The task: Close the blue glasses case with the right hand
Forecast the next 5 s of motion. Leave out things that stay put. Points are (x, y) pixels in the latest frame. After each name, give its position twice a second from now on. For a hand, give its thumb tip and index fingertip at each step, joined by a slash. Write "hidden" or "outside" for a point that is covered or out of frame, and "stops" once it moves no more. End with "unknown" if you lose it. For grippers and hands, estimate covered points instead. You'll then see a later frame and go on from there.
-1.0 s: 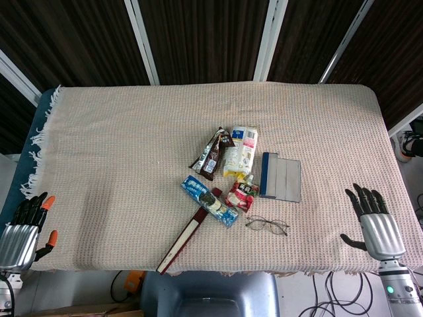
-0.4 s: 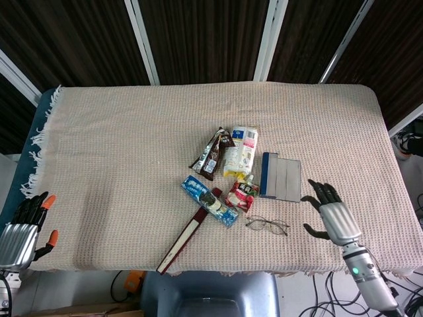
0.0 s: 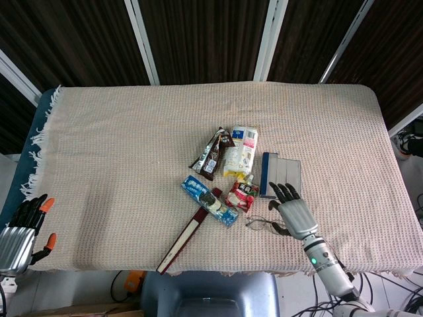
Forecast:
thin-framed eyeglasses: (268, 225) (268, 225) (268, 225) (269, 225) (276, 213) (293, 190) (291, 178) (281, 177) (274, 177) (271, 179) (272, 180)
left robot hand: (54, 234)/(53, 199) (52, 235)/(51, 199) (53, 235)/(52, 199) (54, 235)/(54, 199) (56, 234)/(56, 199) (60, 232)/(61, 198) (64, 230)/(65, 195) stops
right robot hand: (273, 223)/(270, 209) (268, 225)/(266, 217) (270, 224)/(268, 219) (270, 223)/(268, 218) (275, 213)/(273, 208) (289, 191)/(285, 187) (285, 180)/(281, 177) (274, 179)/(270, 175) (268, 178)/(264, 174) (269, 178)/(264, 172) (282, 182)/(276, 176)

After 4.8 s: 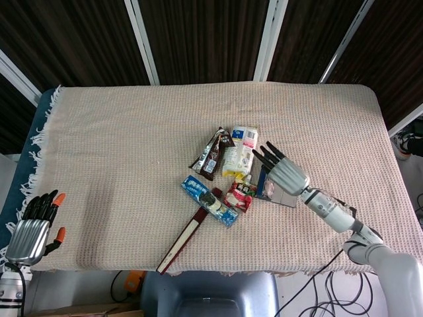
blue glasses case: (278, 181) (278, 181) (278, 181) (275, 179) (271, 177) (265, 174) (265, 174) (279, 183) (287, 193) (283, 195) (279, 191)
thin-framed eyeglasses: (272, 180) (272, 180) (272, 180) (269, 178) (265, 176) (259, 174) (260, 174) (273, 183) (283, 191) (284, 193) hidden
right robot hand: (274, 178)/(268, 171) (293, 188)/(288, 182) (291, 194)/(282, 187) (288, 192)/(279, 184) (284, 189)/(276, 181) (277, 185)/(269, 178) (276, 185)/(267, 178) (291, 195)/(283, 188) (296, 204)/(288, 197) (285, 203)/(277, 196) (273, 194)/(264, 185)

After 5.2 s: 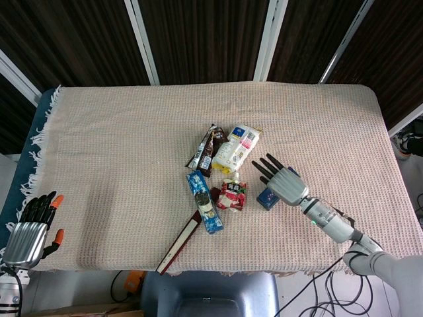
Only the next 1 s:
right robot hand: (270, 190)/(260, 178) (277, 184)/(259, 160) (331, 223)/(330, 182)

